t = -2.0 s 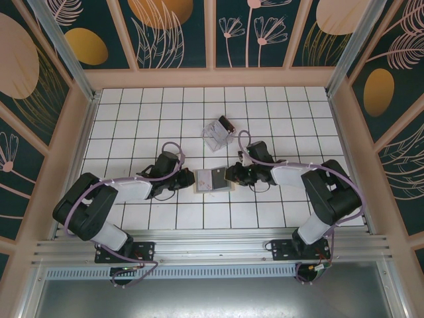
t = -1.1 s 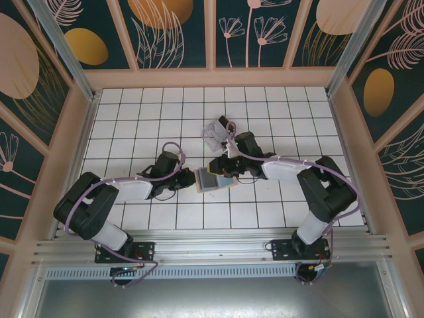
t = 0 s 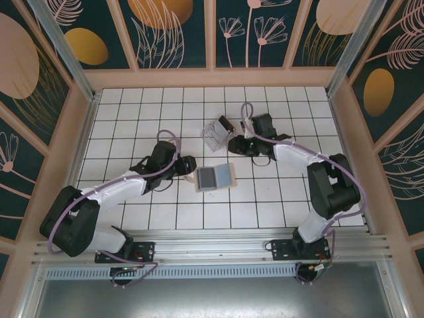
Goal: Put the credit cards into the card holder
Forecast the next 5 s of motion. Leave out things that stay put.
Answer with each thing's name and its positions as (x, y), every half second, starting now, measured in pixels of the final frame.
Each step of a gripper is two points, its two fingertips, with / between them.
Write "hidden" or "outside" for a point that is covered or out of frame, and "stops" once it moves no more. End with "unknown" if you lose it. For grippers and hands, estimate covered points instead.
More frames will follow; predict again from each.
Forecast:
robot's left gripper: (184, 164)/(194, 162) (200, 128)/(209, 127) (202, 134)/(210, 132) stops
robot's right gripper: (228, 148)/(234, 149) (230, 119)/(239, 120) (224, 122)/(234, 122) (226, 123)/(236, 122) (229, 119)/(237, 119) (227, 120)/(236, 119) (228, 120)/(238, 119) (227, 123)/(237, 122) (228, 121)/(237, 120) (230, 119)/(235, 118) (223, 124)/(233, 122)

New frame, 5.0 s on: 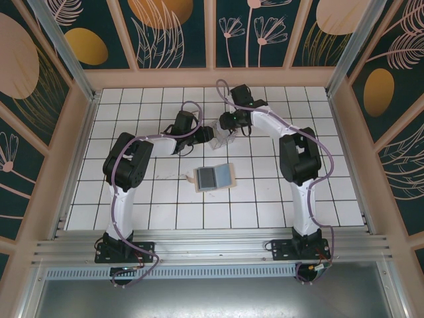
robot's left gripper: (205, 135)/(212, 133) (205, 135)/(212, 133) (205, 135)/(212, 133) (206, 135)/(213, 133) (206, 135)/(213, 133) (206, 135)/(213, 133) (206, 135)/(213, 133) (207, 135)/(214, 133) (207, 135)/(214, 134) (207, 135)/(214, 133) (204, 125)/(212, 124)
robot's right gripper: (224, 124)/(234, 122) (219, 126)/(234, 123) (221, 129)/(236, 125) (223, 127)/(237, 123) (224, 125)/(236, 122) (224, 125)/(237, 121) (224, 123)/(235, 118) (226, 122)/(233, 118) (222, 124)/(229, 120) (221, 121)/(227, 120) (218, 126)/(224, 125)

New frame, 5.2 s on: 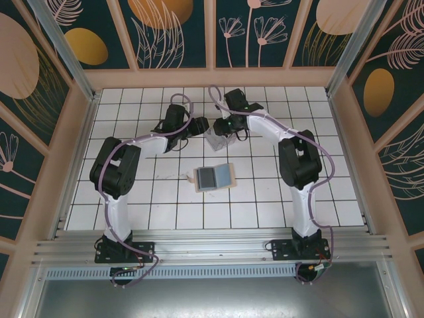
robot's right gripper: (217, 131)/(223, 129) (215, 130)/(220, 128) (212, 134)/(222, 129) (217, 127)/(229, 122) (224, 126)/(237, 120) (226, 128)/(240, 122) (228, 126)/(237, 121) (229, 124)/(236, 121) (229, 123)/(234, 121) stops

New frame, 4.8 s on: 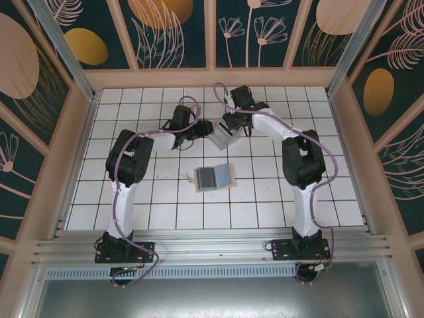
robot's right gripper: (231, 121)/(232, 120) (230, 120)/(230, 120) (231, 122)/(242, 119) (234, 122)/(243, 120) (236, 121)/(239, 120) (236, 120)/(237, 119) (236, 119)/(236, 119) (238, 118)/(239, 118) (240, 119)/(240, 119) (239, 118)/(242, 118) (234, 120)/(242, 119)

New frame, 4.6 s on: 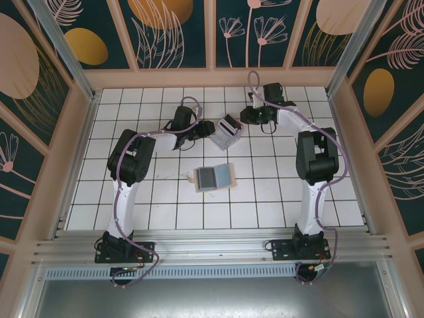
black credit card: (231, 122) (231, 122) (231, 121) (231, 121) (231, 120) (231, 119) (231, 116) (232, 113) (222, 160) (220, 177) (220, 177)
robot's left gripper: (209, 129)/(214, 128) (209, 129)/(214, 128) (209, 129)/(214, 128) (209, 130)/(214, 128) (209, 130)/(214, 128) (209, 130)/(215, 128) (209, 130)/(215, 128) (207, 132)/(214, 130) (194, 140)/(201, 139) (191, 179)/(198, 178) (192, 180)/(197, 179)
robot's right gripper: (240, 118)/(242, 118) (233, 121)/(241, 120) (236, 122)/(244, 120) (236, 121)/(242, 120) (236, 120)/(240, 119) (236, 119)/(238, 118) (234, 115)/(234, 115) (238, 113)/(239, 113) (226, 161)/(227, 161) (228, 178)/(228, 178) (228, 177)/(228, 177)

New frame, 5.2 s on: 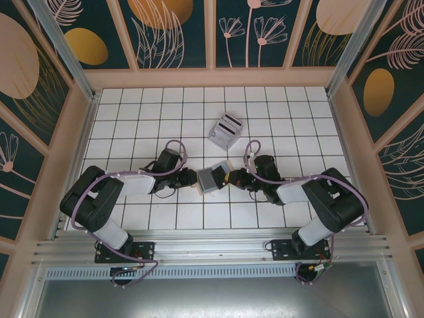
beige card holder wallet: (215, 177) (216, 176) (217, 175) (217, 174) (217, 174) (217, 174) (217, 178) (218, 179) (220, 176) (223, 174) (223, 174)
black credit card: (220, 177) (218, 175) (214, 175) (211, 175) (210, 176) (210, 176) (215, 180) (221, 182) (225, 178) (229, 175) (230, 174)
robot's left gripper: (192, 180)/(197, 179) (194, 179)/(197, 178) (196, 177)/(200, 176) (196, 177)/(200, 176) (195, 175)/(199, 174) (198, 147)/(202, 146) (198, 174)/(202, 174) (213, 190)/(217, 189) (218, 174)/(225, 173) (200, 141)/(209, 138) (206, 127)/(214, 125)
robot's right gripper: (227, 177)/(227, 177) (223, 175)/(223, 175) (225, 171)/(225, 171) (216, 175)/(217, 176) (216, 175)/(221, 174) (229, 174)/(235, 174) (226, 172)/(232, 172) (208, 165)/(213, 164) (215, 153)/(221, 152) (240, 112)/(250, 112) (233, 118)/(244, 117)

